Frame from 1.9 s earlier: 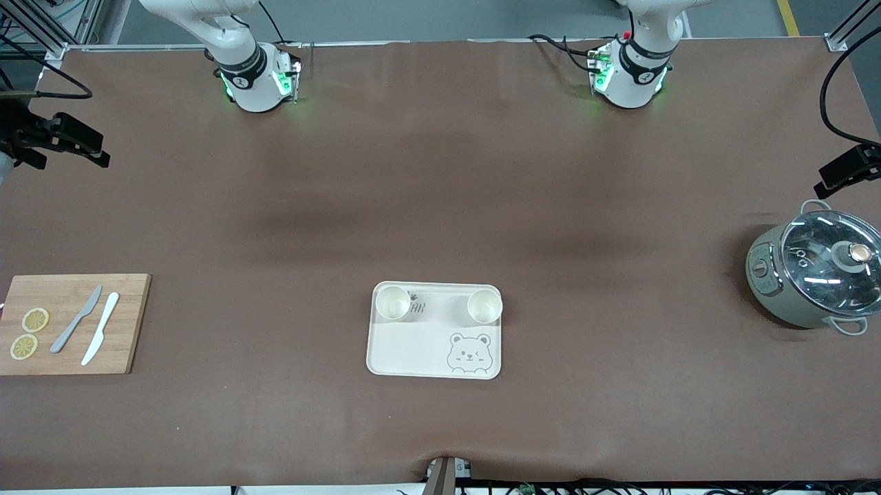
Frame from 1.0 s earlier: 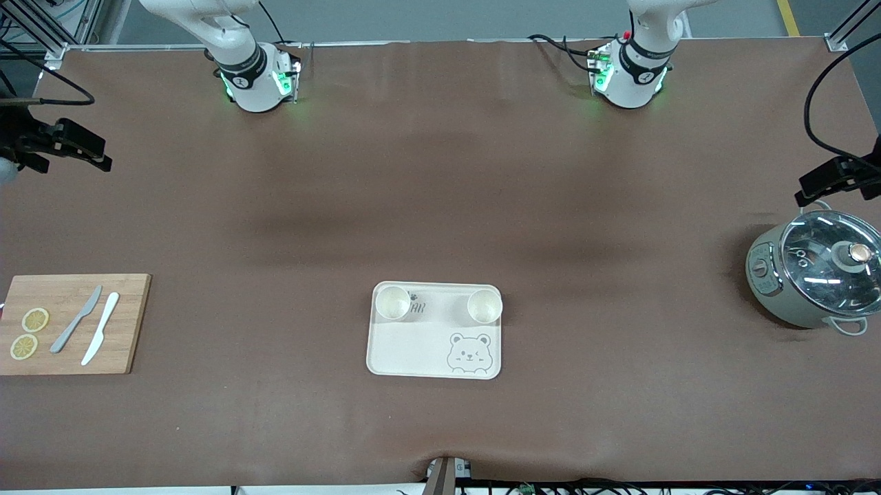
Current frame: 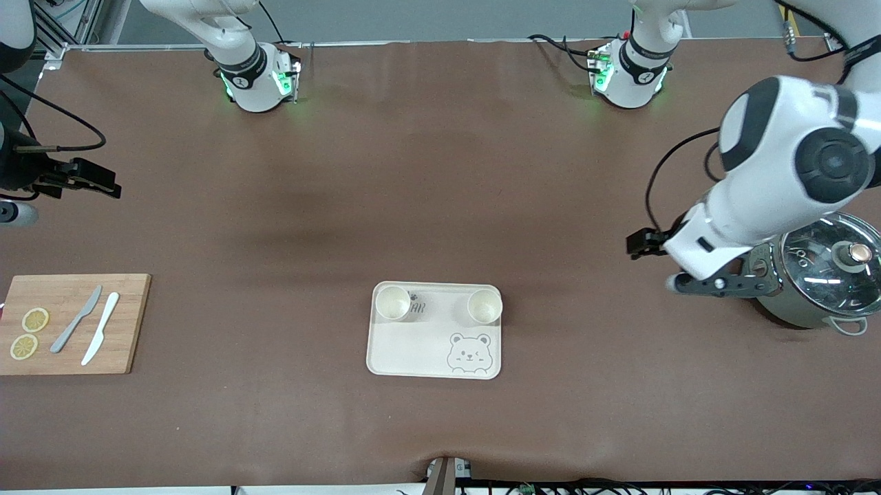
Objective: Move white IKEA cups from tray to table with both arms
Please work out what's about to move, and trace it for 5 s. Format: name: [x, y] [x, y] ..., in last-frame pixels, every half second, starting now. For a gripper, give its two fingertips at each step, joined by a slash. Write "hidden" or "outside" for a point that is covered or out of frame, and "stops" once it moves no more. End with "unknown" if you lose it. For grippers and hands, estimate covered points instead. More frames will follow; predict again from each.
white cup: [394, 302] [394, 302] [394, 302] [394, 302] [394, 302] [394, 302] [391, 302] [376, 301] [362, 301] [332, 297] [236, 272]
white cup: [485, 305] [485, 305] [485, 305] [485, 304] [489, 301] [492, 300] [506, 305] [555, 296] [603, 287] [650, 278] [668, 285]
robot's left gripper: [634, 255]/[684, 258] [561, 291]/[605, 293] [508, 306]/[547, 303] [492, 300]/[519, 299] [495, 300]/[506, 300] [501, 306]/[503, 306] [511, 309]/[514, 308] [557, 310]/[559, 310] [608, 295]/[610, 294] [663, 276]/[665, 276] [675, 282]/[677, 281]
robot's right gripper: [63, 193]/[118, 193] [82, 214]/[134, 213] [135, 240]/[179, 244] [209, 257]/[248, 268] [264, 275]/[300, 291] [327, 281]/[360, 299] [354, 283]/[379, 297] [375, 285]/[392, 294] [381, 294]/[381, 294] [315, 292]/[316, 293] [216, 268]/[217, 268]

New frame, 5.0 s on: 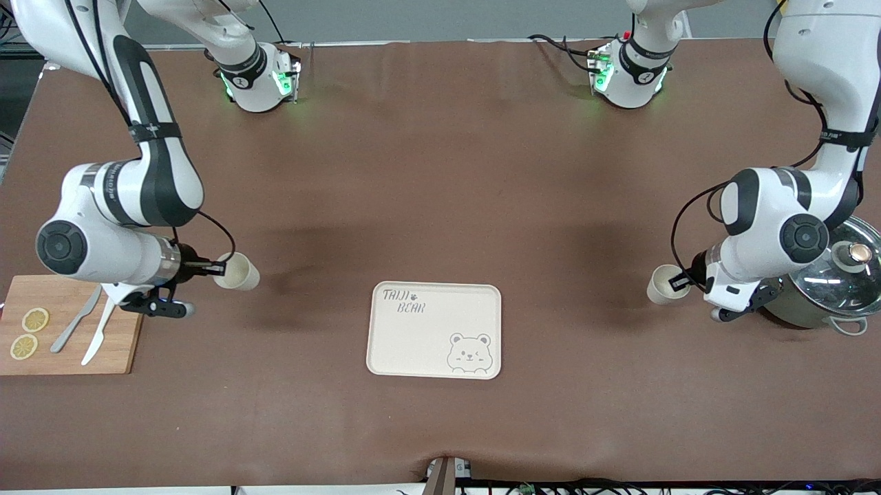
white cup: [237, 272] [199, 267] stops
robot's left gripper: [676, 282]/[677, 281] [672, 285]/[675, 283] [672, 299]/[696, 288] [703, 293]/[742, 277] [732, 284]/[777, 271] [772, 271]/[823, 256] [774, 250]/[828, 236] [759, 217]/[814, 204] [739, 209]/[794, 198] [735, 199]/[791, 189] [741, 197]/[798, 188]
robot's right gripper: [217, 268]/[218, 269] [179, 265]/[180, 265] [180, 262]/[180, 262] [165, 265]/[185, 263] [97, 290]/[141, 283] [51, 279]/[107, 266] [26, 182]/[87, 167] [42, 158]/[100, 151] [28, 174]/[87, 169] [33, 176]/[92, 170] [38, 172]/[95, 167]

